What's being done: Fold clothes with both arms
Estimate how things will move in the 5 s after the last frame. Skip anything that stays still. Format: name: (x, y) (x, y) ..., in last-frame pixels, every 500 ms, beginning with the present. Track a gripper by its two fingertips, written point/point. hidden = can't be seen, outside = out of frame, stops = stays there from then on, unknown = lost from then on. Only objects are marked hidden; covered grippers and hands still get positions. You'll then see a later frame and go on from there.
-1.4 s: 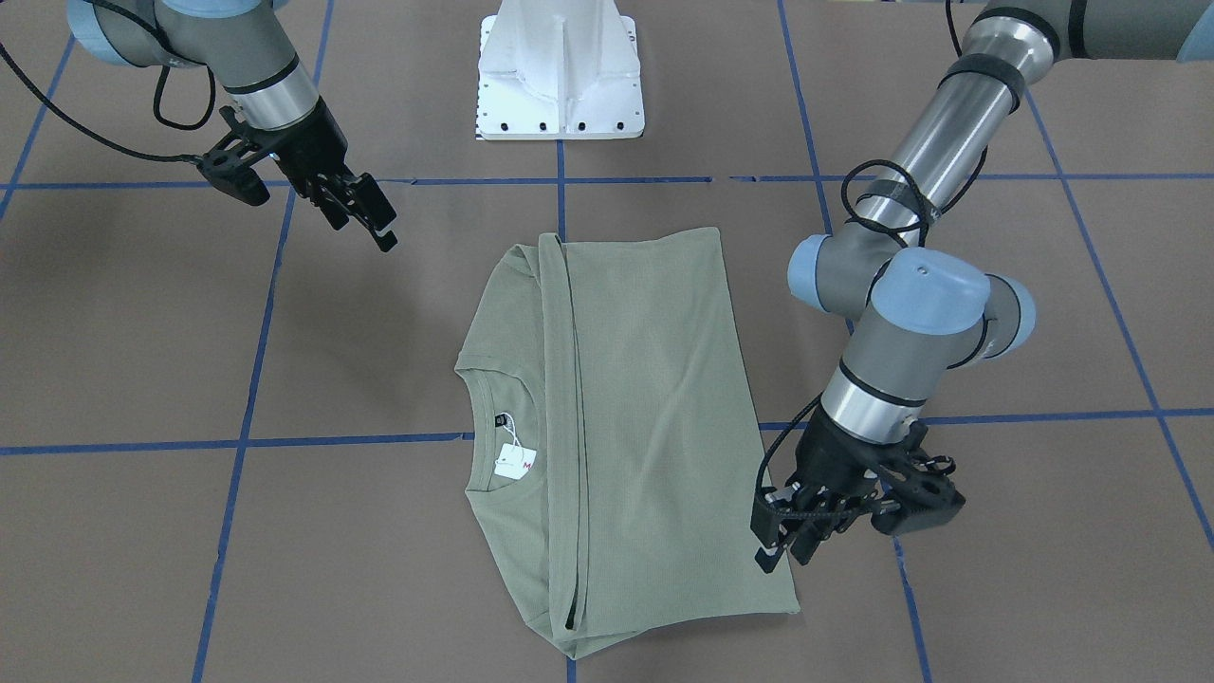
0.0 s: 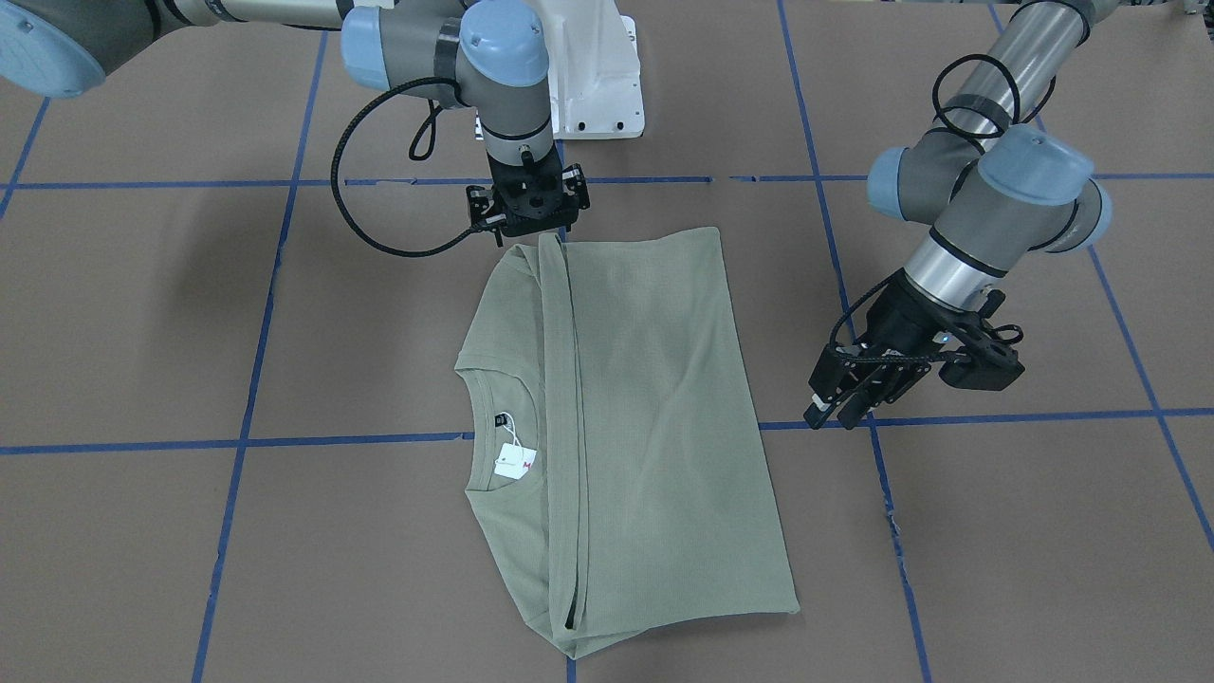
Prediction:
robot's right gripper: (564, 229)/(503, 243) (577, 237)/(518, 254) (568, 246)/(512, 262) (559, 251)/(503, 266) (476, 250)/(417, 264) (451, 234)/(389, 249) (502, 286)/(440, 303) (555, 346)/(491, 361) (530, 375)/(466, 389) (456, 379)/(386, 397) (497, 406)/(424, 422)

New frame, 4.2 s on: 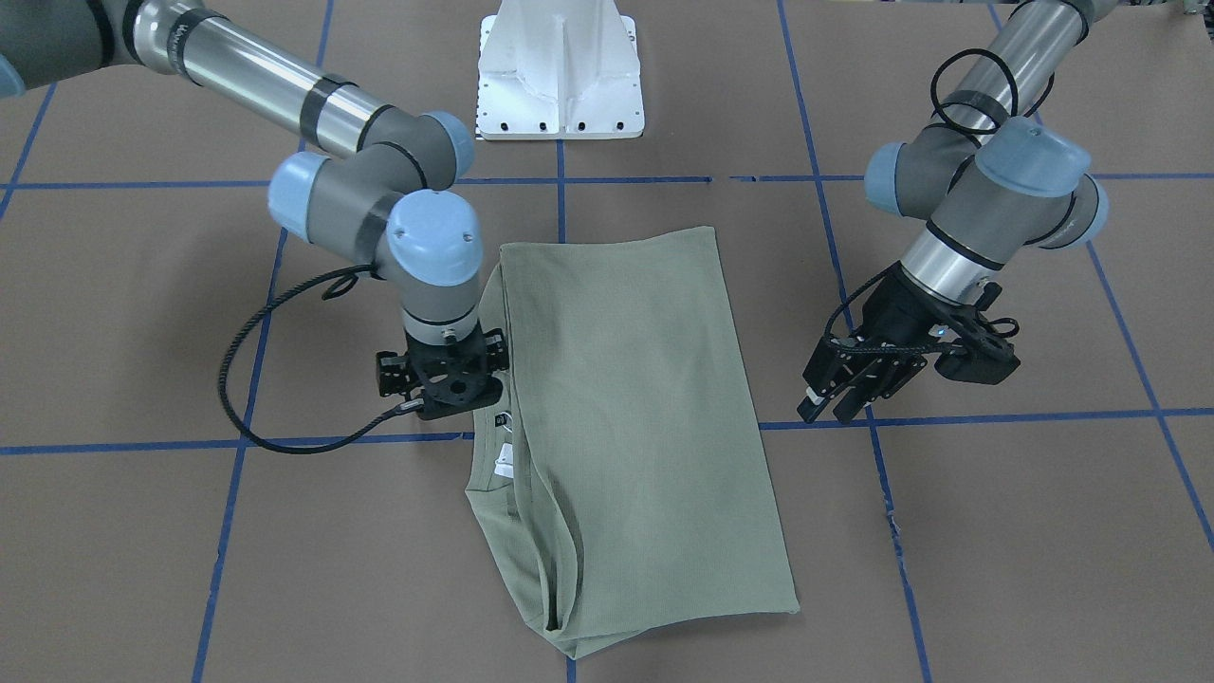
sage green T-shirt: (628, 440) (628, 440) (628, 440) (628, 440) (628, 440) (628, 440) (628, 440) (628, 440) (626, 439) (614, 425) (601, 410)
robot's left gripper: (837, 421)/(803, 419) (836, 419)/(802, 417) (835, 418)/(801, 416) (835, 417)/(799, 414) (845, 411)/(791, 407) (843, 410)/(788, 406) (842, 410)/(787, 405) (841, 407)/(787, 402) (830, 396)/(776, 389) (752, 302)/(705, 293) (715, 269)/(670, 270)
robot's right gripper: (483, 384)/(416, 399) (467, 383)/(396, 401) (516, 408)/(443, 421) (526, 334)/(458, 329) (531, 281)/(474, 264) (532, 275)/(482, 253) (525, 277)/(488, 258) (510, 270)/(506, 267) (513, 262)/(510, 261) (500, 244)/(498, 243) (495, 226)/(493, 225)

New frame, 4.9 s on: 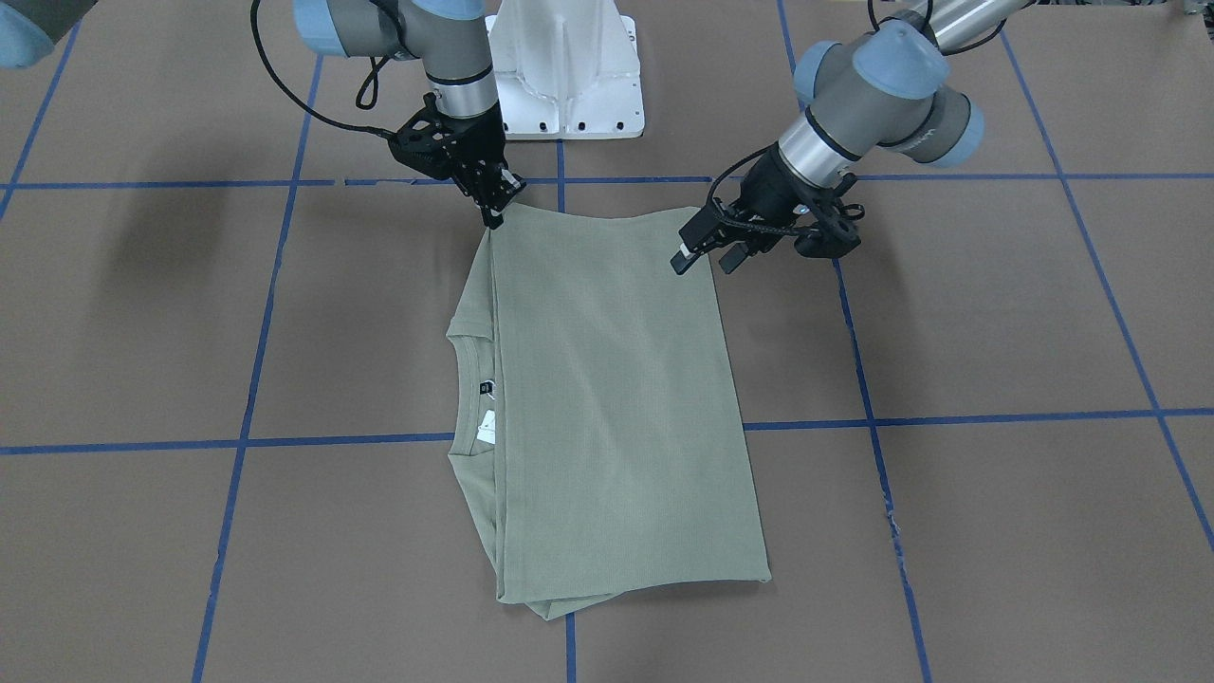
sage green T-shirt: (601, 410) (600, 408) (599, 406) (598, 404) (598, 404) (598, 404) (597, 404) (597, 401) (596, 398) (594, 392) (590, 384)
robot's left gripper: (719, 271)/(675, 270) (710, 238)/(668, 245) (707, 220)/(670, 229) (699, 213)/(665, 222) (700, 211)/(665, 220) (700, 210)/(667, 219) (695, 212)/(671, 219) (691, 215)/(681, 218) (696, 214)/(680, 218) (687, 215)/(687, 215) (676, 195)/(676, 195)

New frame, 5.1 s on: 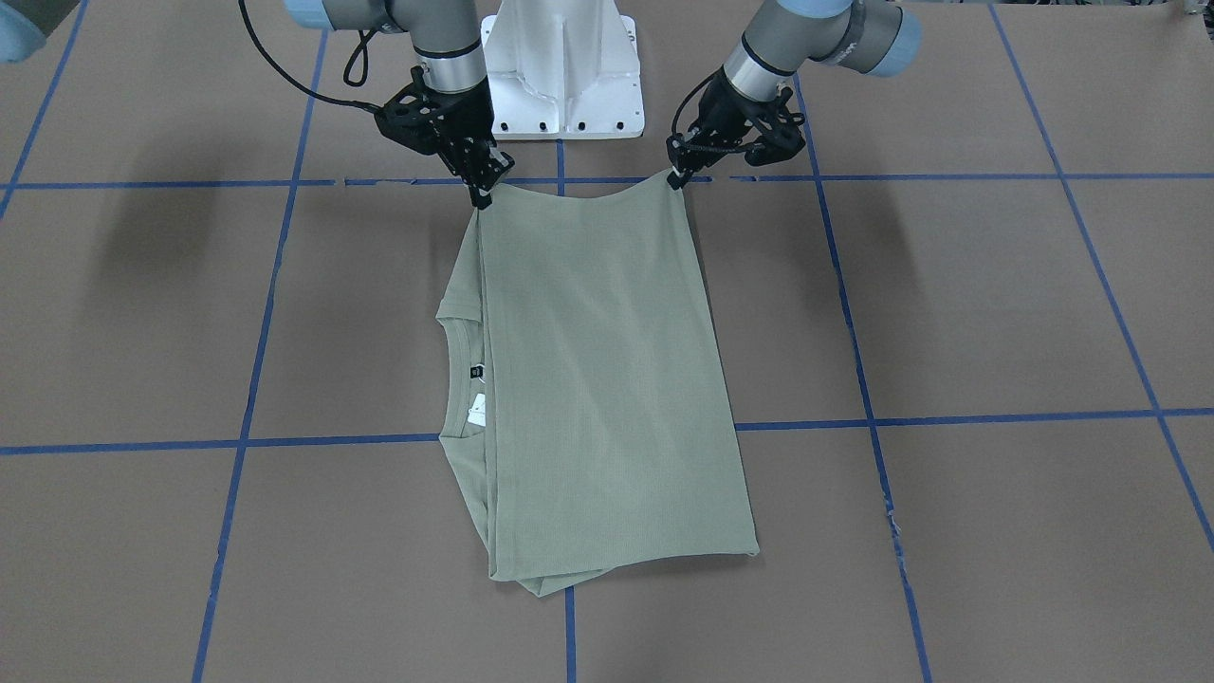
sage green T-shirt: (590, 383) (582, 370) (574, 356) (571, 366) (575, 393) stops
robot's left gripper: (672, 186)/(671, 186) (653, 141)/(652, 141) (644, 144)/(644, 144) (676, 253)/(675, 253) (712, 362)/(710, 363) (719, 421)/(718, 422) (751, 469)/(734, 472) (806, 490)/(764, 493) (964, 497)/(916, 487) (1171, 473)/(1117, 453) outside
robot's right gripper: (483, 206)/(481, 205) (474, 149)/(472, 148) (460, 175)/(458, 174) (451, 272)/(448, 271) (467, 401)/(465, 399) (470, 441)/(467, 439) (456, 496)/(431, 483) (377, 540)/(310, 517) (171, 543)/(94, 532) outside outside

